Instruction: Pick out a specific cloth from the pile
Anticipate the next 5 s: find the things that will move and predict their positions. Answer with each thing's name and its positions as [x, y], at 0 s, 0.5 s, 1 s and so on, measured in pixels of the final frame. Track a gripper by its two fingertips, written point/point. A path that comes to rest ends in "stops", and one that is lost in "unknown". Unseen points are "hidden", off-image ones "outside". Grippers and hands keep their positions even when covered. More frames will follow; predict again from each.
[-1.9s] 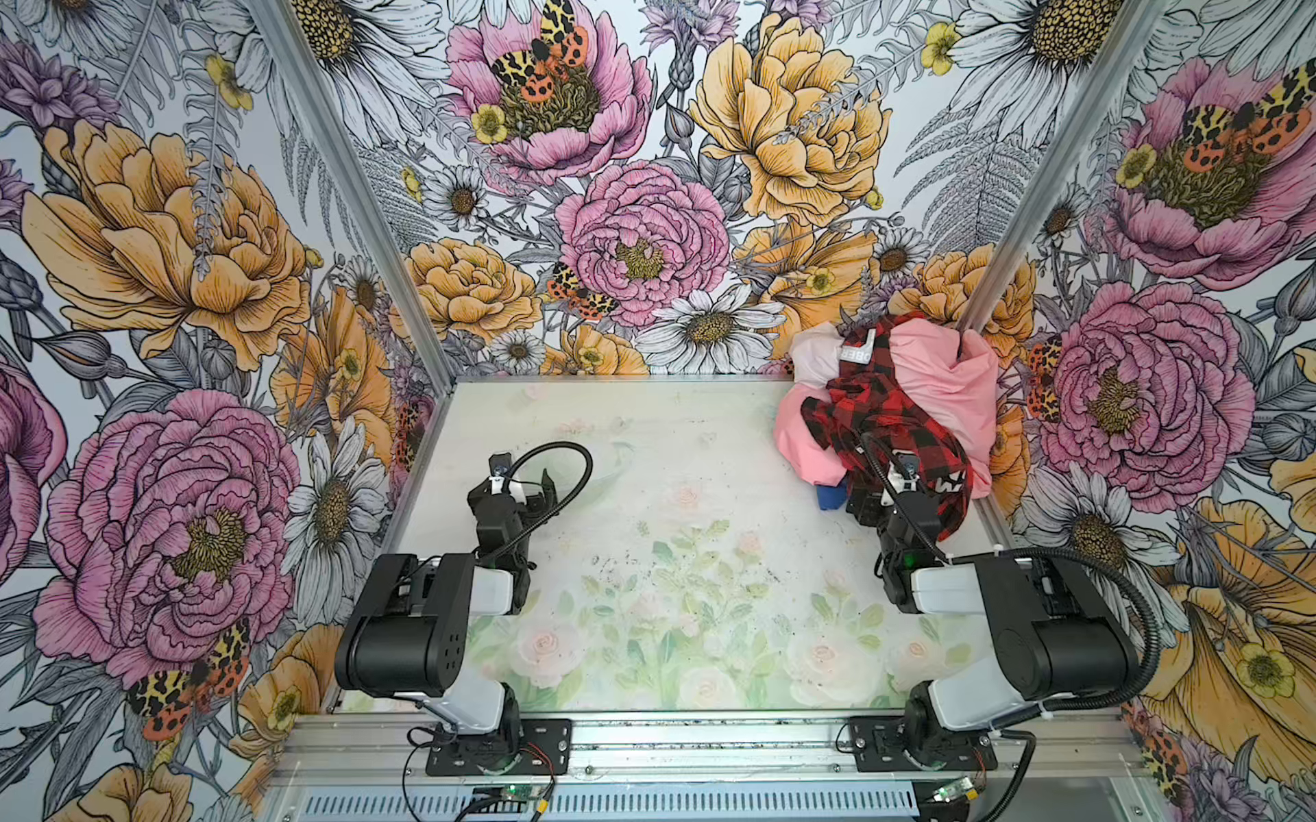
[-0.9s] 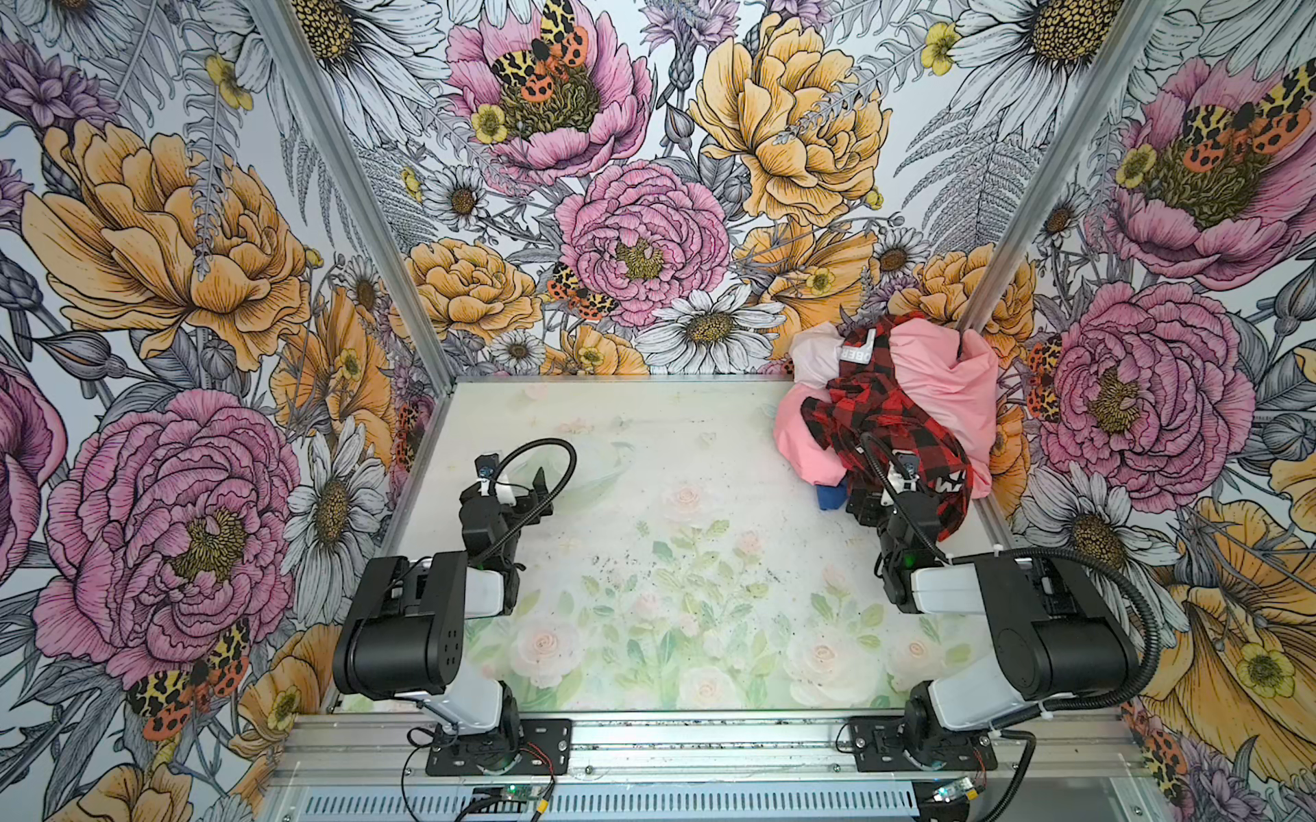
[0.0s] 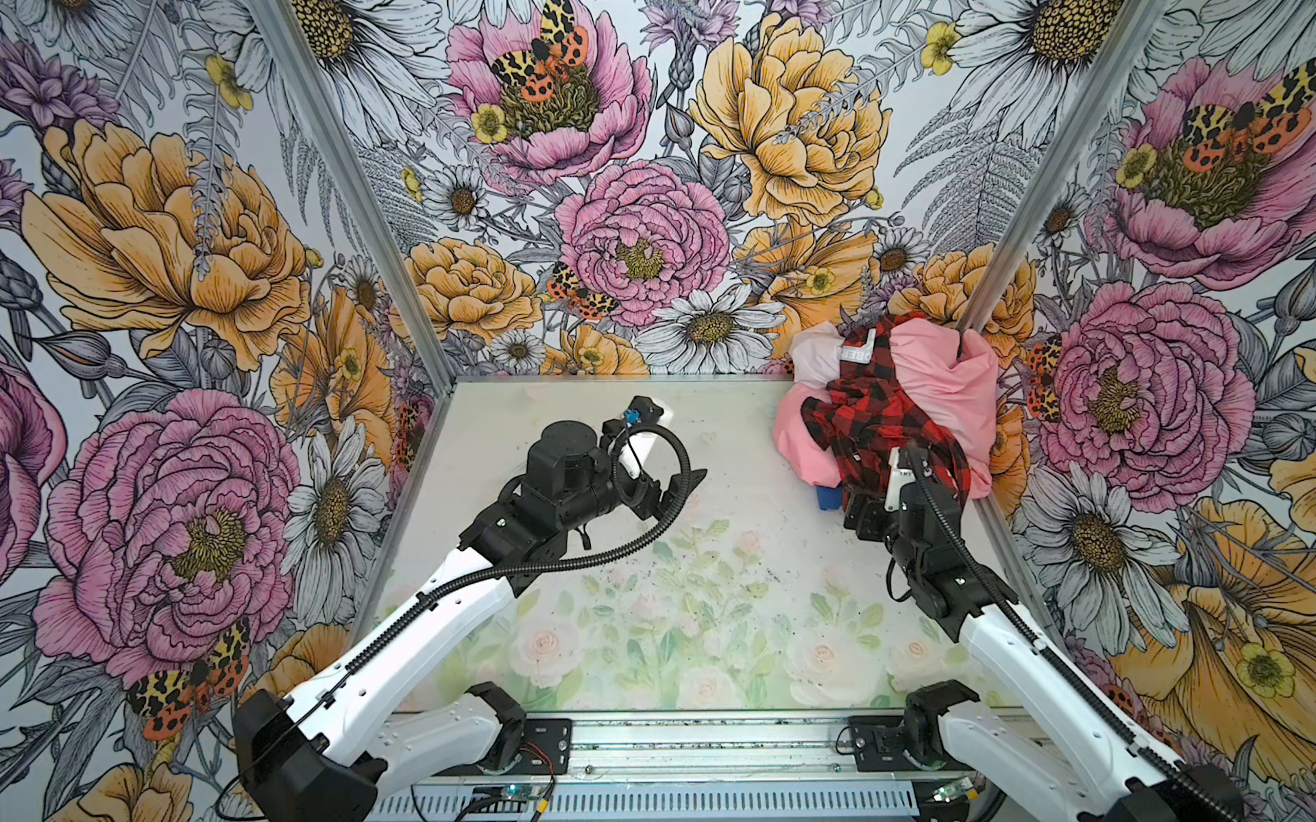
blue trousers: [831, 495] hidden hidden hidden hidden hidden [837, 396] [767, 420] [757, 510] [761, 514] [765, 518]
red and black plaid shirt: [888, 425] [888, 425] [886, 421] [886, 419] [885, 416] [897, 408] [940, 399] [925, 399] stops
pink cloth: [905, 407] [905, 406] [909, 403] [909, 403] [909, 403] [910, 405] [890, 436] [876, 440] [864, 427] stops
white cloth: [818, 356] [818, 356] [818, 356] [818, 356] [818, 355] [812, 359] [769, 395] hidden [773, 401] stops
robot's left gripper: [659, 433]/[704, 474] [684, 481]/[714, 532] [682, 470]/[713, 524] [682, 470]/[714, 524] [682, 470]/[714, 524] [681, 469]/[713, 523] [678, 466]/[711, 520] [605, 466]/[654, 518] [648, 503]/[691, 549] [719, 459]/[760, 498] [757, 473]/[791, 505]
robot's right gripper: [848, 489]/[896, 494] [801, 509]/[838, 510] [802, 503]/[830, 502] [817, 495]/[838, 495] [815, 494]/[827, 493] [846, 439]/[848, 439] [935, 159]/[938, 159] [802, 216]/[804, 216] [795, 462]/[805, 462] [827, 524]/[866, 536] [834, 546]/[874, 558]

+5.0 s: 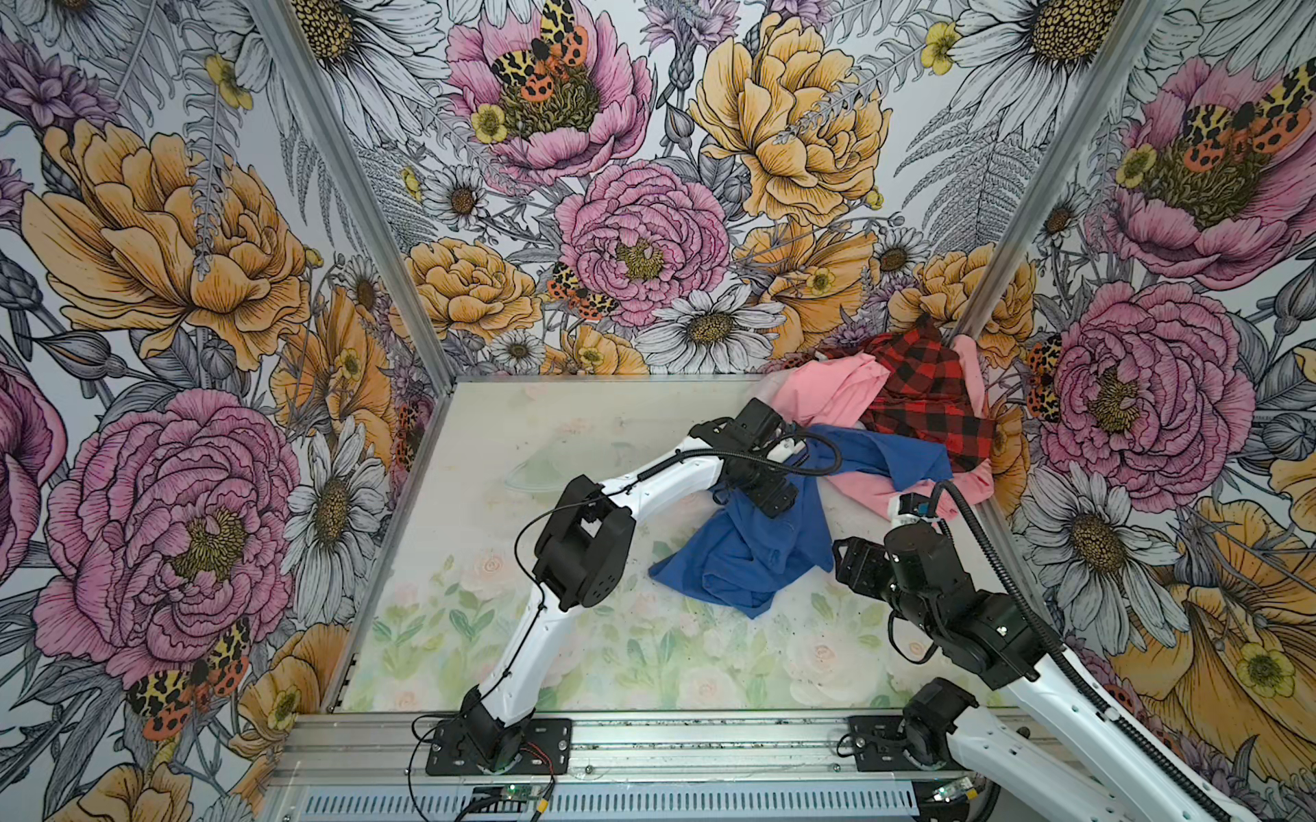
blue trousers: [765, 518] [765, 518] [736, 538] [662, 454] [534, 423] [620, 469] [646, 452] [642, 438] [677, 466] [700, 513] [695, 530]
robot's left gripper: [757, 473]/[791, 505] [756, 499]/[783, 527] [730, 500]/[734, 503] [537, 293]/[545, 295] [404, 254]/[415, 254] [683, 336]/[690, 340] [588, 282]/[597, 284] [532, 253]/[540, 255] [632, 320]/[640, 324] [653, 409]/[659, 412] [626, 436]/[632, 437]
robot's right gripper: [834, 546]/[874, 558] [835, 541]/[876, 552] [843, 528]/[884, 539] [825, 504]/[868, 505] [814, 503]/[855, 504] [813, 505]/[853, 507] [812, 504]/[852, 506] [822, 500]/[862, 503] [823, 503]/[863, 507] [834, 507]/[874, 516] [836, 506]/[876, 515]

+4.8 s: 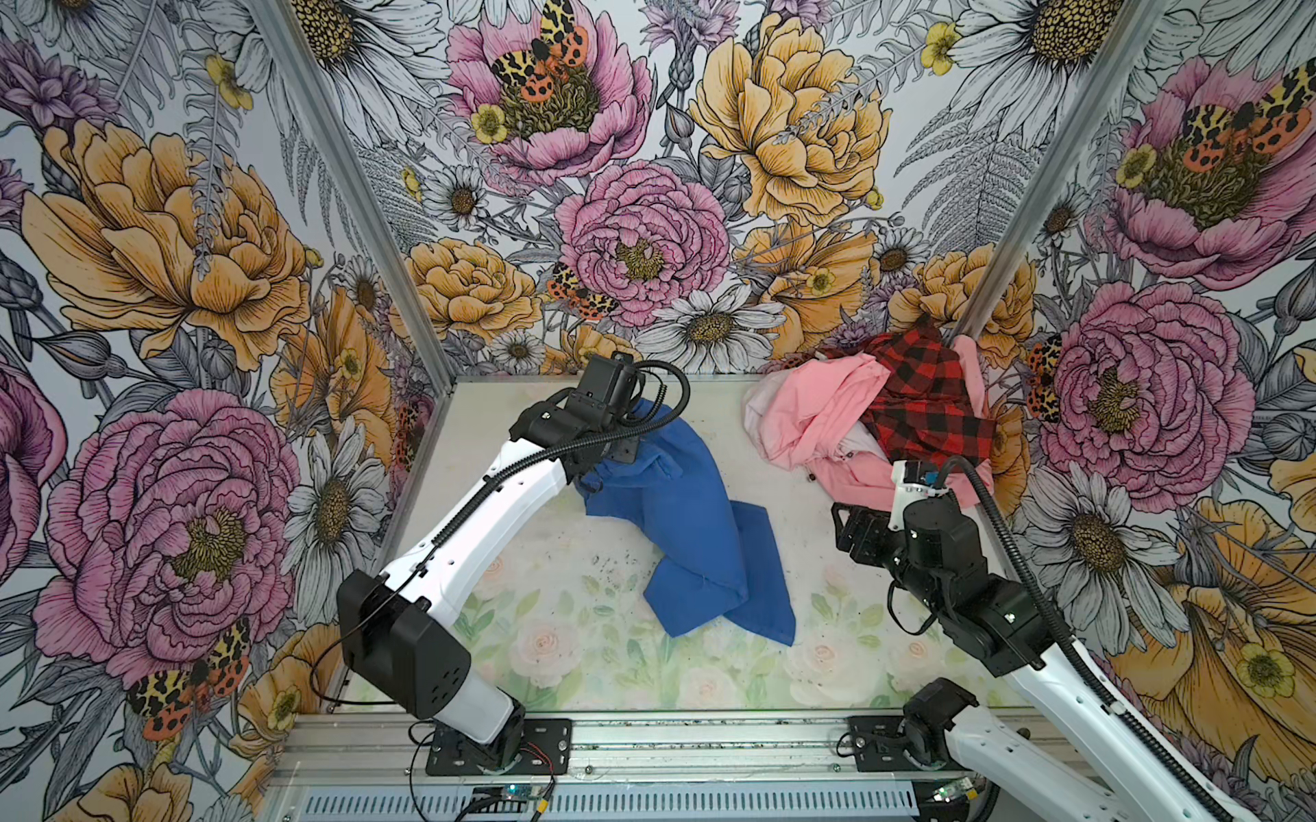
blue trousers: [691, 526] [702, 536] [706, 538] [704, 535] [700, 525] [678, 474] [615, 383] [532, 325] [516, 366] [570, 406] [573, 442]
robot's left gripper: [613, 429]/[619, 431] [661, 481]/[704, 499] [672, 514]/[706, 555] [683, 516]/[711, 556] [690, 529]/[695, 534] [643, 402]/[650, 403] [561, 296]/[568, 292] [477, 261]/[484, 256] [482, 306]/[490, 301] [579, 343]/[587, 340] [535, 435]/[542, 430]

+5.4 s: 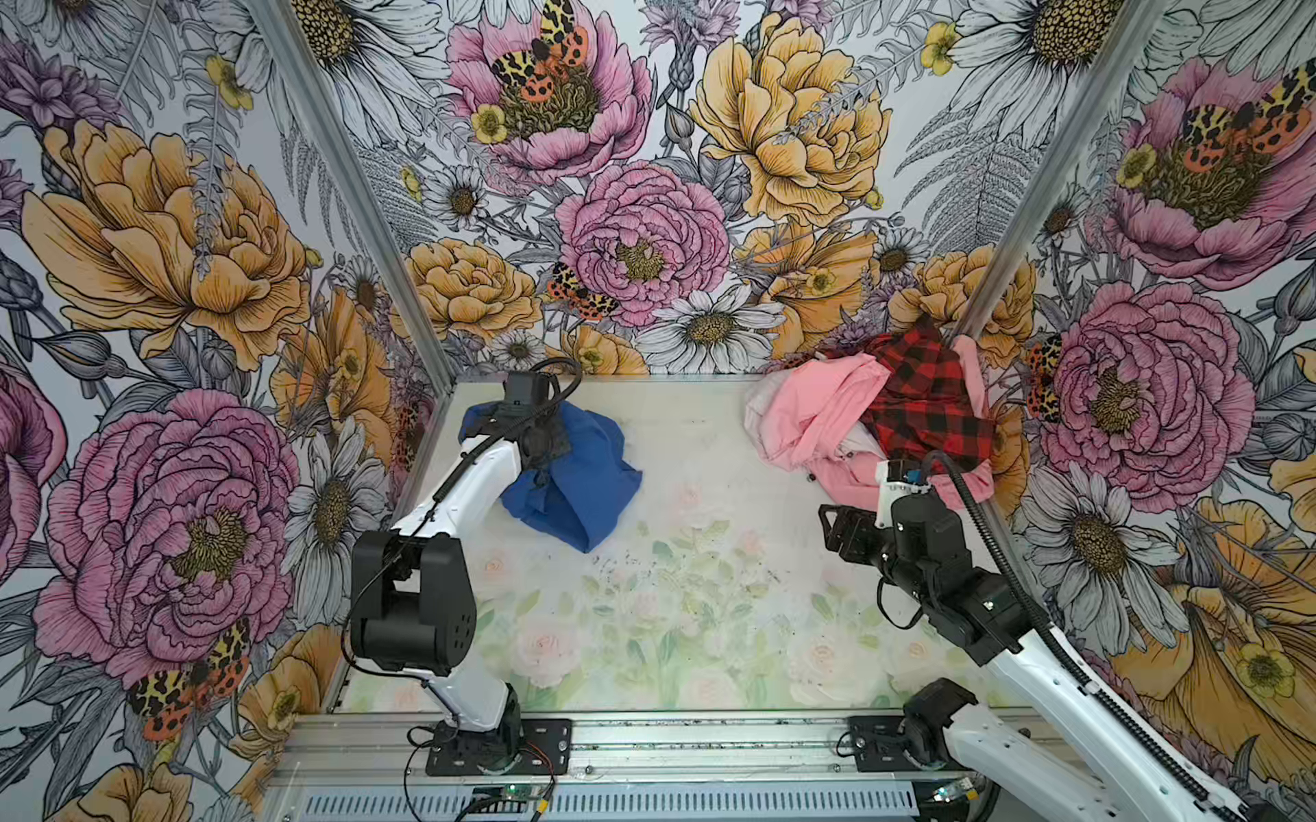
robot's left gripper: [545, 447]/[553, 444] [573, 472]/[580, 472] [557, 446]/[587, 444] [524, 461]/[580, 453] [447, 537]/[504, 513] [523, 513]/[576, 498] [569, 559]/[614, 551] [548, 508]/[590, 498] [525, 507]/[579, 497] [479, 521]/[533, 507] [491, 493]/[544, 485]
robot's right gripper: [821, 509]/[860, 517] [820, 510]/[858, 518] [821, 509]/[859, 517] [829, 505]/[868, 515] [889, 501]/[938, 516] [892, 504]/[943, 522] [878, 510]/[927, 527] [878, 510]/[927, 526] [898, 502]/[948, 522] [881, 514]/[928, 527] [873, 490]/[920, 497]

